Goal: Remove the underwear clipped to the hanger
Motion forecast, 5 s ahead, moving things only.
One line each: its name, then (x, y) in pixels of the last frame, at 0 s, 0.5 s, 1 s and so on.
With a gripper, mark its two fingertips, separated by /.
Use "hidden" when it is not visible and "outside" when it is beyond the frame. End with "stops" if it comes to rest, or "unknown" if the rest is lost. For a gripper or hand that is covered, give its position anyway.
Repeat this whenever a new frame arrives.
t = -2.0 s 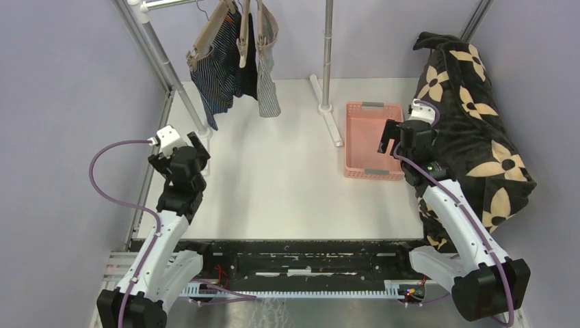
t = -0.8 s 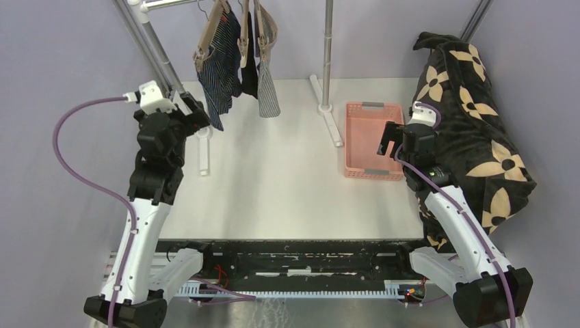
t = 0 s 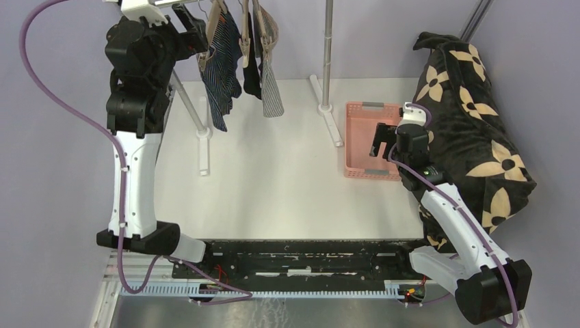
navy striped underwear: (221, 68) (221, 66) (222, 66) (222, 65) (222, 65) (221, 66) (221, 66) (222, 65) (220, 61) (214, 53) (213, 71)
wooden clip hanger: (211, 30) (211, 29) (211, 29) (211, 28) (211, 28) (210, 29) (210, 29) (211, 28) (209, 25) (202, 20) (200, 38)
robot's left gripper: (172, 29)/(203, 22) (188, 35)/(210, 30) (192, 32)/(214, 29) (198, 41)/(213, 40) (194, 38)/(210, 36) (188, 24)/(203, 23) (200, 30)/(212, 29) (207, 32)/(210, 32) (207, 29)/(210, 29) (198, 20)/(201, 20) (194, 38)/(196, 38)
robot's right gripper: (375, 142)/(403, 145) (374, 141)/(402, 144) (374, 141)/(402, 144) (373, 142)/(401, 144) (369, 142)/(397, 143) (367, 141)/(395, 142) (366, 142)/(394, 142) (366, 142)/(393, 142) stops

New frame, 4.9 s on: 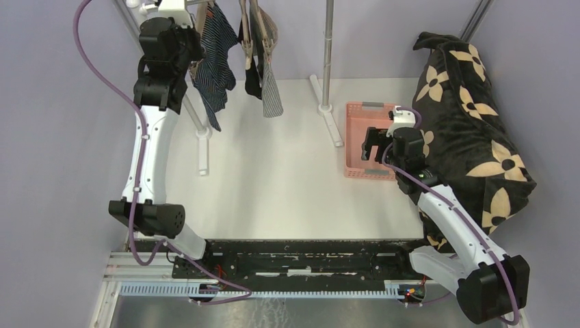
navy striped underwear: (213, 65) (212, 98) (219, 151) (238, 182) (266, 177) (282, 175) (270, 181) (246, 191) (269, 186) (279, 183) (287, 181)
wooden clip hanger: (199, 33) (206, 64) (219, 120) (241, 157) (263, 152) (275, 149) (275, 147) (277, 137) (288, 121) (298, 114) (303, 109)
robot's left gripper: (196, 35)/(199, 34) (191, 53)/(193, 53) (218, 129)/(220, 129) (239, 160)/(241, 161) (258, 155)/(258, 157) (262, 150)/(263, 152) (263, 151)/(263, 152) (264, 144)/(264, 146) (278, 128)/(278, 129) (283, 124)/(284, 125) (290, 122)/(290, 123)
robot's right gripper: (364, 145)/(390, 145) (362, 145)/(388, 146) (352, 135)/(377, 134) (322, 123)/(341, 114) (315, 139)/(322, 123) (313, 138)/(317, 124) (310, 131)/(310, 131) (305, 134)/(312, 117) (301, 128)/(308, 109) (302, 117)/(308, 95) (301, 112)/(306, 96)

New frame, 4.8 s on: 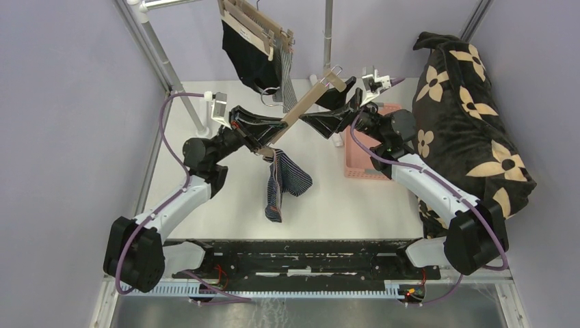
navy striped underwear: (285, 181) (290, 182) (293, 180) (295, 178) (298, 179) (300, 179) (300, 187) (302, 200) stops
robot's left gripper: (287, 120)/(287, 122) (292, 122)/(292, 123) (294, 120)/(294, 122) (292, 119)/(295, 128) (287, 129)/(293, 140) (290, 137)/(293, 143) (288, 144)/(290, 145) (284, 127)/(294, 145) (291, 132)/(295, 139) (297, 137)/(297, 138) (291, 132)/(292, 133)
robot's right gripper: (301, 115)/(306, 96) (300, 106)/(303, 94) (300, 102)/(300, 100) (299, 104)/(300, 102) (303, 104)/(304, 102) stops

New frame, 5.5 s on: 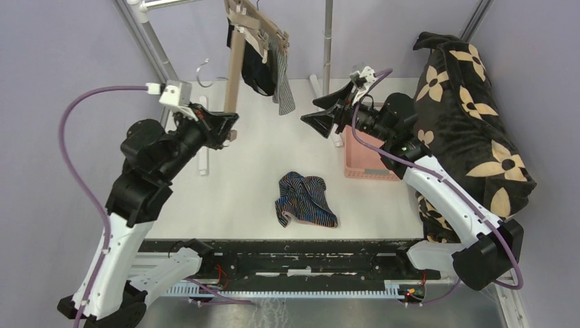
navy striped underwear: (304, 201) (304, 201) (304, 201) (303, 202) (302, 203) (301, 200) (301, 200) (301, 199) (300, 198) (298, 195) (298, 181)
wooden clip hanger: (234, 70) (192, 95) (205, 88) (199, 57) (196, 37) (188, 26) (188, 19) (187, 23) (178, 32) (176, 38) (175, 42)
robot's left gripper: (235, 113)/(236, 114) (198, 130)/(199, 130) (200, 124)/(201, 124) (201, 84)/(202, 84) (199, 59)/(200, 59) (193, 50)/(194, 50) (195, 39)/(196, 39) (193, 42)/(194, 42) (182, 55)/(193, 51) (168, 52)/(183, 47) (171, 64)/(185, 59)
robot's right gripper: (302, 116)/(313, 101) (299, 166)/(312, 153) (300, 193)/(311, 179) (300, 201)/(306, 194) (302, 197)/(302, 197) (302, 194)/(302, 194) (303, 193)/(303, 193) (302, 193)/(302, 193) (301, 192)/(301, 192) (300, 188)/(300, 188) (299, 178)/(299, 178)

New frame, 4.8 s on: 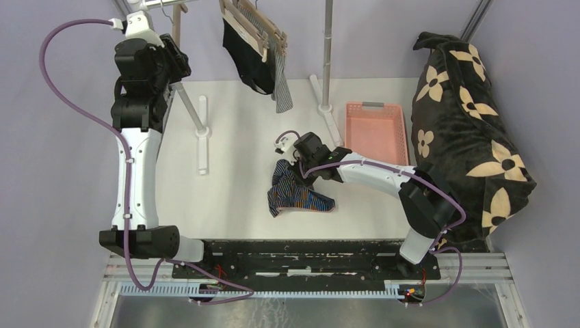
navy striped underwear: (295, 190) (303, 161) (342, 115) (361, 119) (364, 146) (365, 150) stops
black underwear: (248, 53) (247, 54) (248, 54) (248, 55) (249, 55) (250, 56) (250, 55) (245, 47) stops
wooden clip hanger: (246, 24) (246, 25) (246, 25) (245, 25) (246, 25) (246, 25) (246, 25) (242, 20) (240, 15) (240, 11) (236, 14)
grey striped underwear: (275, 62) (275, 63) (274, 63) (274, 63) (273, 63) (273, 63) (272, 62) (268, 59) stops
robot's left gripper: (170, 61)/(185, 56) (146, 64)/(164, 57) (149, 62)/(164, 58) (215, 30)/(227, 31) (232, 25)/(245, 24) (239, 29)/(253, 27) (239, 26)/(254, 24) (240, 31)/(253, 28) (241, 29)/(242, 29) (240, 22)/(241, 22) (233, 22)/(234, 22)
robot's right gripper: (297, 182)/(297, 182) (305, 153)/(305, 153) (361, 96)/(361, 96) (380, 102)/(380, 102) (373, 133)/(373, 133) (373, 143)/(373, 143) (359, 146)/(377, 144) (357, 146)/(376, 144) (355, 146)/(374, 145) (352, 146)/(376, 145) (358, 137)/(383, 136)

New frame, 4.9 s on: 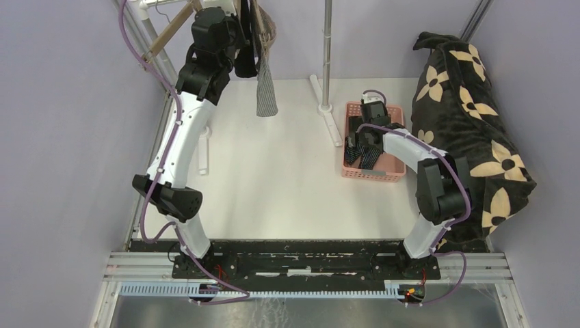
black underwear: (245, 41) (236, 51) (229, 62) (232, 102) (247, 152) (268, 171) (285, 170) (285, 168) (289, 168) (287, 165) (282, 171)
wooden clip hanger: (238, 11) (229, 23) (221, 36) (228, 73) (247, 126) (269, 150) (284, 149) (285, 146) (288, 142) (288, 141) (289, 134)
robot's left gripper: (236, 22)/(237, 22) (226, 25)/(227, 25) (218, 36)/(220, 36) (212, 83)/(214, 83) (223, 140)/(225, 140) (254, 158)/(255, 159) (265, 154)/(266, 155) (265, 150)/(266, 151) (264, 148)/(265, 149) (265, 146)/(265, 147) (265, 142)/(266, 143)
robot's right gripper: (356, 141)/(380, 140) (371, 118)/(399, 119) (374, 113)/(403, 115) (368, 116)/(396, 116) (342, 107)/(366, 103) (322, 121)/(336, 109) (323, 133)/(326, 117) (325, 136)/(326, 118) (325, 131)/(326, 113) (325, 127)/(325, 114) (326, 122)/(325, 121)

